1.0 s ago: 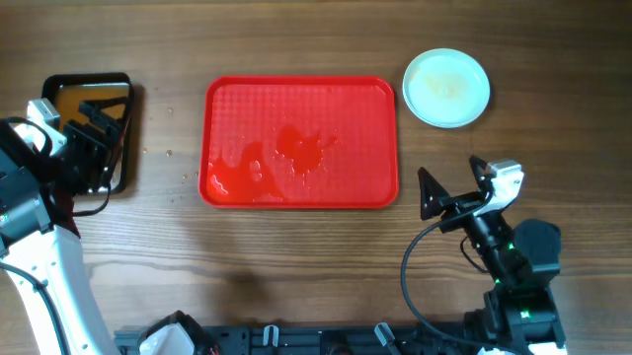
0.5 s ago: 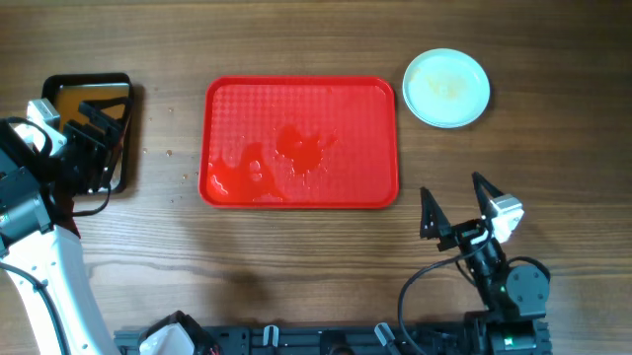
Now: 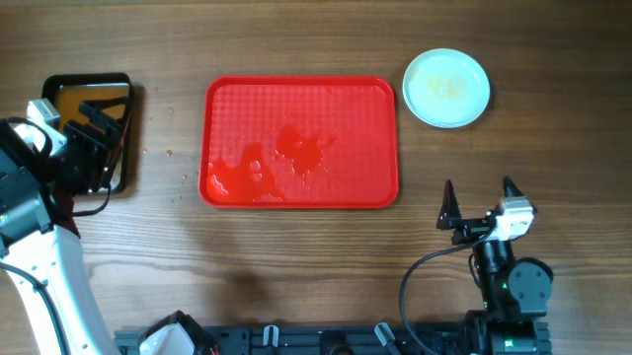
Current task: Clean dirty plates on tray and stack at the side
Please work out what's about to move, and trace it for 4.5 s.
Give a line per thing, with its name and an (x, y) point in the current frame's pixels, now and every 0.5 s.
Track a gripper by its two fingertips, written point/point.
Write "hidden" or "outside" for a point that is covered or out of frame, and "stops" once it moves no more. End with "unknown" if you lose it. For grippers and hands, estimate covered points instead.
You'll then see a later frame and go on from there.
robot's left gripper: (118, 141)/(133, 102) (118, 141)/(133, 102) (158, 161)/(200, 144) (183, 196)/(228, 198) (171, 187)/(221, 190) (158, 189)/(211, 187) stops

